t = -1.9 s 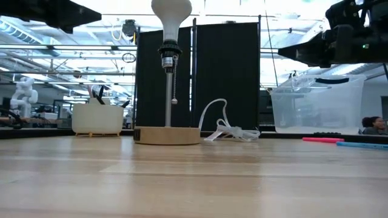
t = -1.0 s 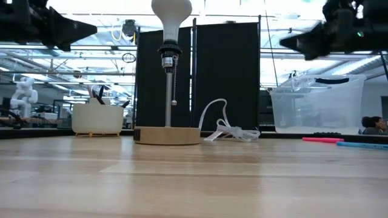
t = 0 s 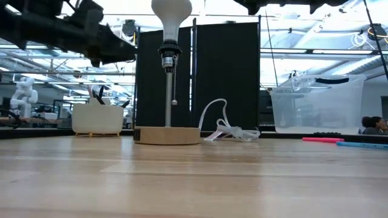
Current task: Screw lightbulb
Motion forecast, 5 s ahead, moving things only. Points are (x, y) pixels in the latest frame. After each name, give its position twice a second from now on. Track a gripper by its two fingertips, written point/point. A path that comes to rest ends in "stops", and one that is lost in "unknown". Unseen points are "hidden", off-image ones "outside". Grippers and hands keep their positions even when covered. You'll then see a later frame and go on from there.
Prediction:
lamp with round wooden base: (169, 97) (169, 97) (169, 97) (169, 97) (170, 97) (182, 96) (195, 96) (202, 96) (203, 96) (202, 96) (200, 95)
white light bulb: (172, 15) (172, 15) (172, 15) (172, 15) (173, 14) (185, 11) (198, 10) (206, 9) (206, 8) (205, 9) (203, 9)
robot's left gripper: (135, 55)/(137, 51) (153, 71)/(157, 65) (162, 85)/(164, 80) (181, 94)/(184, 91) (187, 98)/(187, 98) (204, 83)/(204, 82) (215, 83)/(215, 83) (230, 87)/(230, 86) (230, 85)/(230, 83) (222, 74)/(225, 66) (199, 56)/(199, 47)
robot's right gripper: outside outside outside outside outside outside outside outside outside outside (228, 10)/(233, 19)

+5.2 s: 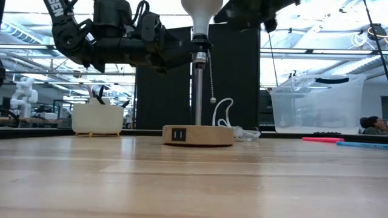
lamp with round wooden base: (199, 95) (199, 96) (199, 96) (199, 95) (199, 95) (199, 95) (199, 93) (195, 90) (192, 90) stops
white light bulb: (202, 9) (200, 10) (200, 10) (199, 9) (198, 9) (196, 7) (193, 4) (188, 1) (193, 1) stops
white bundled power cord: (234, 126) (234, 126) (234, 126) (234, 126) (234, 126) (236, 126) (244, 126) (267, 127) stops
robot's left gripper: (196, 55)/(197, 47) (196, 63)/(197, 55) (195, 65)/(198, 59) (194, 77)/(198, 71) (201, 90)/(210, 85) (213, 93)/(214, 92) (215, 93)/(216, 93) (209, 91)/(208, 90) (205, 92)/(204, 91) stops
robot's right gripper: (214, 22)/(223, 29) (191, 25)/(204, 33) (190, 24)/(200, 30) (190, 24)/(198, 29) (190, 24)/(198, 29) (188, 23)/(195, 28) (183, 19)/(189, 25) (180, 16)/(182, 22) (188, 16)/(185, 22) (190, 18)/(185, 27) (201, 3)/(196, 16)

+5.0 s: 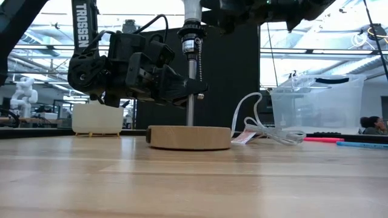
lamp with round wooden base: (191, 90) (193, 92) (196, 94) (197, 96) (196, 97) (195, 98) (195, 99) (196, 98) (198, 97) stops
white light bulb: (193, 1) (196, 4) (198, 6) (199, 9) (197, 13) (196, 16) (194, 18) (192, 15) (195, 12) (193, 7) (193, 6)
white bundled power cord: (266, 127) (265, 127) (265, 127) (262, 127) (258, 127) (253, 127) (251, 127) (253, 127) (254, 127) (255, 127) (259, 127)
robot's left gripper: (206, 91)/(204, 90) (207, 92)/(205, 91) (210, 93)/(210, 93) (210, 97)/(210, 96) (208, 96)/(209, 95) (207, 96)/(208, 96) (207, 97)/(208, 97) (210, 98)/(211, 97) (212, 98)/(212, 98) (212, 95)/(212, 94) (211, 95)/(211, 94)
robot's right gripper: (201, 3)/(196, 16) (227, 18)/(222, 28) (253, 16)/(251, 29) (222, 16)/(228, 27) (199, 26)/(211, 35) (186, 28)/(199, 37) (189, 32)/(196, 37) (186, 34)/(193, 39) (189, 33)/(195, 38) (189, 30)/(191, 35) (190, 29)/(190, 34)

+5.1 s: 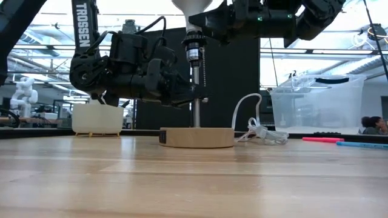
white light bulb: (193, 5) (196, 6) (199, 6) (199, 10) (198, 14) (196, 18) (194, 18) (193, 16) (201, 10) (203, 5) (203, 5)
robot's right gripper: (190, 29)/(190, 34) (200, 24)/(201, 33) (216, 8)/(218, 18) (216, 14)/(224, 26) (194, 28)/(209, 35) (185, 36)/(200, 41) (180, 38)/(187, 42) (178, 37)/(184, 41) (188, 30)/(189, 35) (189, 20)/(188, 26) (189, 6)/(188, 17)

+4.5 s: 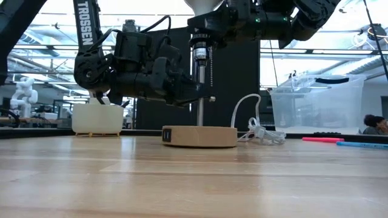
robot's right gripper: (189, 20)/(188, 26) (189, 6)/(188, 17) (189, 7)/(188, 17) (189, 2)/(188, 15) (192, 3)/(192, 15) outside/(200, 10) outside/(199, 8) outside/(197, 8) outside/(194, 6) outside/(194, 7) outside/(195, 13)

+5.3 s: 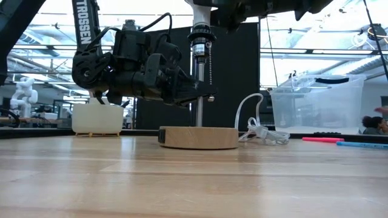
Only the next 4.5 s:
white light bulb: (202, 2) (202, 2) (202, 2) (202, 6) (201, 10) (201, 13) (201, 13) (201, 13) (199, 13) (196, 13)
robot's left gripper: (214, 97)/(214, 96) (214, 97)/(214, 96) (214, 97)/(214, 96) (215, 98)/(214, 97) (215, 101)/(215, 100) (211, 101)/(212, 101) stops
robot's right gripper: (194, 1)/(196, 18) outside/(204, 14) (215, 11)/(216, 25) (237, 10)/(238, 31) (215, 19)/(226, 34) (199, 18)/(214, 29) (195, 30)/(213, 38) (192, 35)/(207, 43) (195, 37)/(202, 40) (194, 36)/(201, 39)

